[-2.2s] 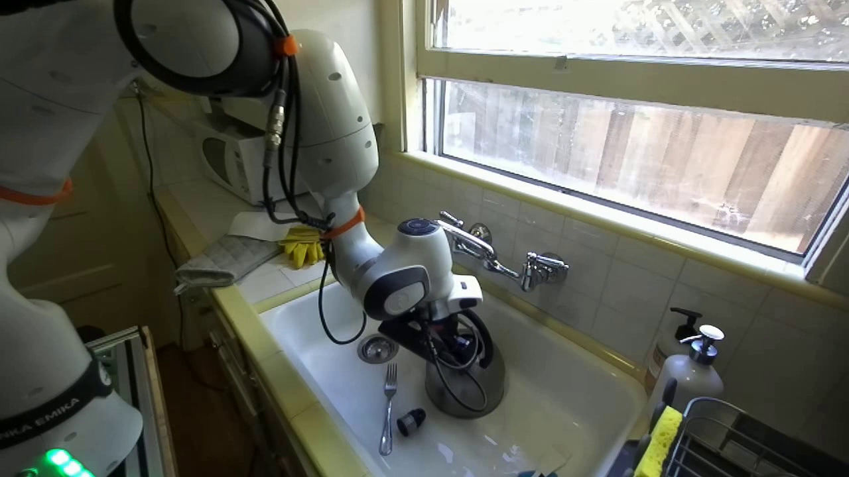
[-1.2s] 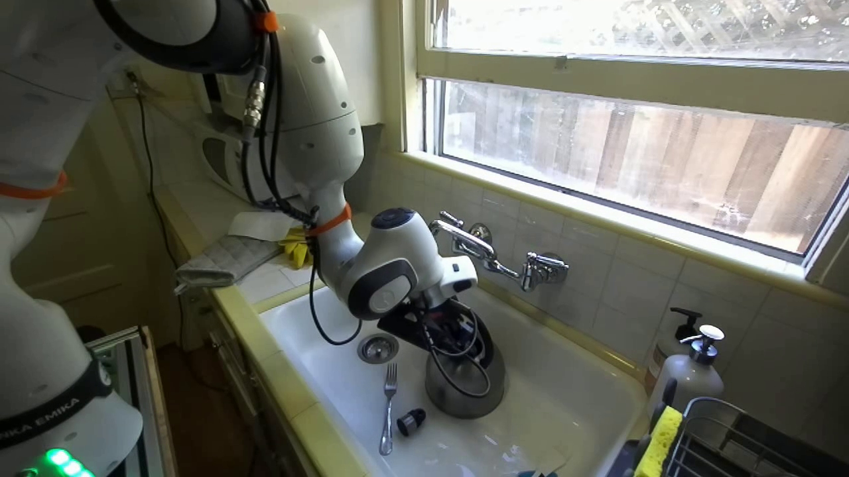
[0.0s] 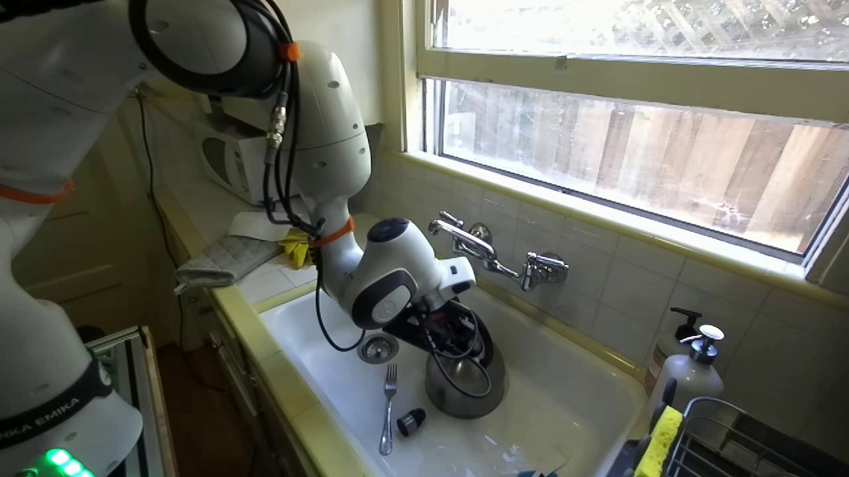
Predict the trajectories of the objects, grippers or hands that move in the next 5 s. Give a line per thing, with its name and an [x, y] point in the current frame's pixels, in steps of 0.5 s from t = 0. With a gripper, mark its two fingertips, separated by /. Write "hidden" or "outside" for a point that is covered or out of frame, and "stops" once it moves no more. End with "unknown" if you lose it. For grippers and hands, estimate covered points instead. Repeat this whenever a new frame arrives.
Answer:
gripper: [464, 341]/[464, 340] [469, 336]/[468, 336] [470, 333]/[465, 331] [471, 339]/[449, 328] [464, 344]/[437, 325] [465, 348]/[440, 330] [457, 349]/[448, 342] [461, 350]/[461, 350] [466, 347]/[466, 347] [466, 336]/[466, 335] [463, 336]/[463, 335]

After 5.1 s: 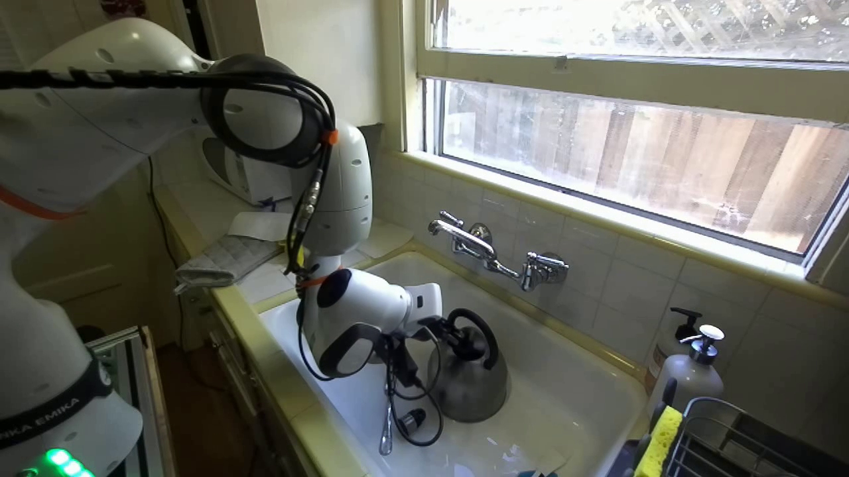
gripper: [463, 336]/[463, 335] [467, 332]/[466, 331] [465, 330]/[465, 330] [464, 330]/[463, 330] [458, 335]/[458, 335] [459, 332]/[459, 332] [462, 326]/[462, 326] [469, 331]/[469, 331] [474, 330]/[474, 330] [477, 333]/[476, 333] [480, 332]/[480, 332]

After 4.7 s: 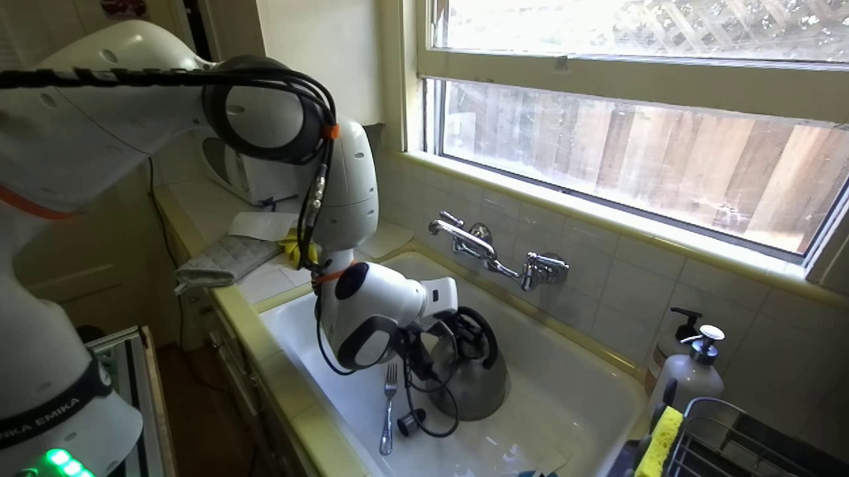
gripper: [478, 333]/[478, 333] [479, 332]/[479, 332] [473, 334]/[473, 334] [472, 334]/[472, 334] [471, 336]/[471, 335] [468, 337]/[468, 336] [469, 361]/[458, 346] [454, 364]/[453, 363] [450, 368]/[448, 365] [453, 352]/[442, 338] [456, 343]/[440, 327]

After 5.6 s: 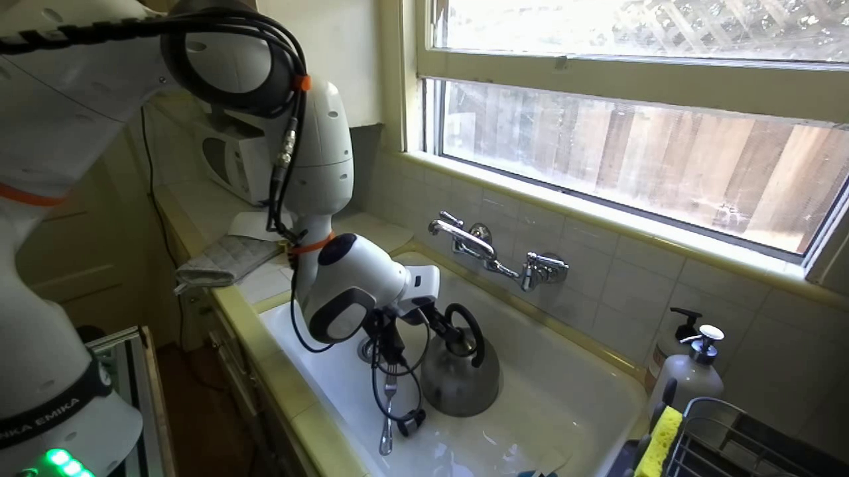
gripper: [459, 338]/[445, 324] [453, 331]/[452, 330] [456, 331]/[453, 328] [458, 329]/[458, 329] [459, 328]/[459, 328] [448, 336]/[447, 336] [447, 340]/[446, 339] [455, 320]/[455, 320] [456, 318]/[456, 318] [462, 326]/[462, 326] [468, 330]/[468, 330]

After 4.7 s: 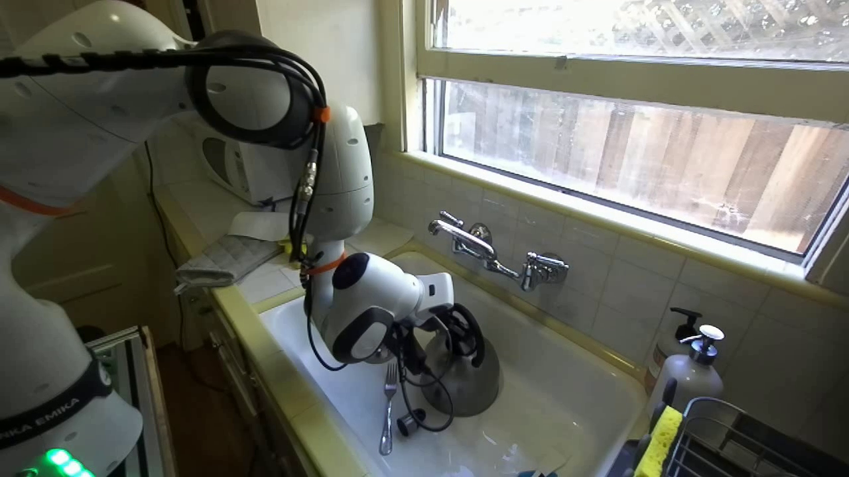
gripper: [466, 330]/[465, 330] [468, 330]/[468, 330] [467, 331]/[467, 331] [473, 340]/[465, 332] [471, 340]/[467, 336] [474, 346]/[457, 328] [466, 350]/[445, 325] [461, 352]/[440, 327] [455, 351]/[439, 332] [459, 347]/[447, 332] [453, 342]/[452, 341]

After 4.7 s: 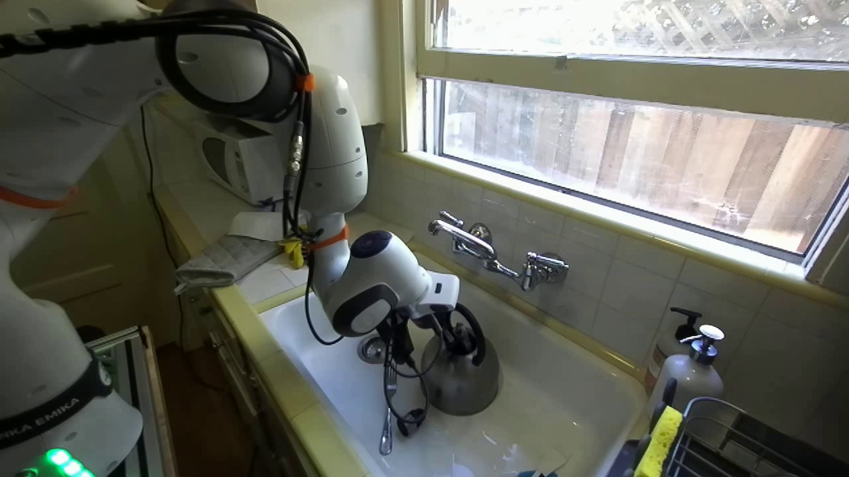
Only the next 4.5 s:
gripper: [456, 344]/[450, 336] [452, 339]/[452, 339] [463, 324]/[463, 324] [462, 321]/[461, 321] [461, 320]/[461, 320] [454, 319]/[453, 319] [453, 325]/[453, 324] [460, 330]/[459, 330] stops

